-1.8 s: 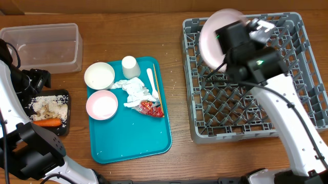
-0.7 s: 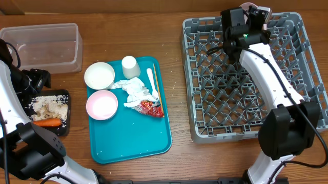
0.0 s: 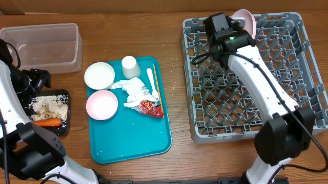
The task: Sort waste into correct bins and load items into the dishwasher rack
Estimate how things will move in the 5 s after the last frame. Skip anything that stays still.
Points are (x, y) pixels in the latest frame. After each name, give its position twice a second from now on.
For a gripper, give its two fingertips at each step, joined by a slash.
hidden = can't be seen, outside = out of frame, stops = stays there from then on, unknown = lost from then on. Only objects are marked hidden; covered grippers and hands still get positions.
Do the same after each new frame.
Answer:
white cup: (131, 67) (131, 67) (131, 67) (131, 67) (131, 67) (131, 67) (131, 67) (131, 67) (131, 67) (131, 67) (139, 60)
red wrapper: (149, 109) (149, 109) (149, 109) (149, 110) (149, 114) stops
robot's right gripper: (223, 47)/(249, 51) (155, 59)/(181, 60) (133, 90)/(156, 85) (134, 96)/(145, 93) (143, 95)/(148, 93) (131, 91)/(149, 87) (127, 84)/(151, 79) (114, 62)/(138, 56) (121, 64)/(142, 57) (117, 66)/(137, 59) (122, 65)/(136, 61)

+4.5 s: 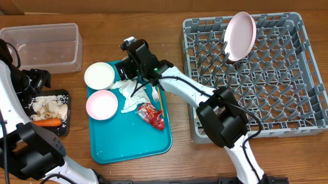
white cup: (131, 67) (139, 60) (148, 53) (163, 48) (209, 55) (254, 61) (271, 64) (270, 64) stops
robot's right gripper: (117, 66)/(137, 59) (122, 65)/(136, 61) (126, 67)/(139, 63) (177, 28)/(194, 29) (271, 24)/(287, 33) (277, 45)/(291, 53) (271, 52)/(285, 60) (271, 45)/(295, 61) (273, 47)/(291, 60) (274, 52)/(285, 60) (274, 54)/(285, 62)

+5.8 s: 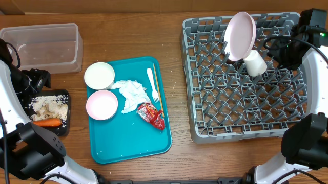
robot's right gripper: (269, 53)/(280, 61) (263, 52)/(272, 59) (257, 53)/(258, 54) (256, 52)/(256, 52) (254, 56)/(254, 56) (267, 59)/(267, 59) (267, 56)/(267, 56) (265, 58)/(265, 58) (267, 59)/(267, 59) (277, 56)/(277, 56) (276, 31)/(305, 50)

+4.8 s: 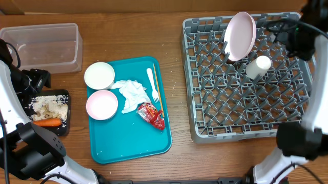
robot's left gripper: (38, 113)/(50, 88) (38, 113)/(50, 88) (38, 113)/(50, 88) (38, 113)/(50, 88) (53, 108)/(68, 83) (101, 101)/(125, 87) (120, 96)/(149, 91) (133, 108)/(160, 103) (140, 116)/(165, 109) (144, 111)/(168, 103) (142, 118)/(165, 107)
robot's right gripper: (274, 40)/(293, 51) (281, 44)/(310, 64) (283, 66)/(310, 86) (280, 67)/(306, 87) stops

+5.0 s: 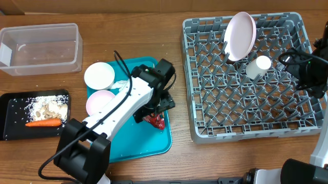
red wrapper: (151, 116) (151, 116) (151, 116) (149, 120) (146, 123) (134, 89) (91, 54) (59, 54) (46, 77) (39, 81) (35, 83)
robot's left gripper: (142, 118)/(165, 107) (139, 124)/(160, 111) (141, 128)/(161, 115) (148, 124)/(152, 121) (145, 127)/(145, 127) (143, 98)/(143, 98) (84, 46)/(84, 46) (49, 57)/(55, 45) (5, 64)/(21, 40) (10, 64)/(25, 43) (26, 65)/(40, 45)

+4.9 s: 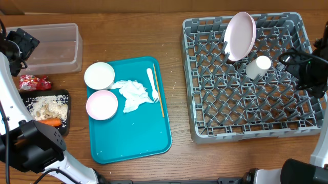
crumpled white napkin: (132, 95) (132, 95) (132, 95) (132, 95) (132, 95) (132, 95) (133, 95) (136, 91) (134, 66) (93, 39) (62, 44)
robot's left gripper: (23, 65)/(36, 45) (74, 62)/(96, 45) (98, 75)/(120, 64) (123, 96)/(146, 89) (129, 101)/(146, 85) (127, 99)/(141, 83) (131, 92)/(134, 88) (135, 86)/(135, 86) (135, 65)/(135, 65) (79, 28)/(79, 28) (45, 49)/(54, 27)

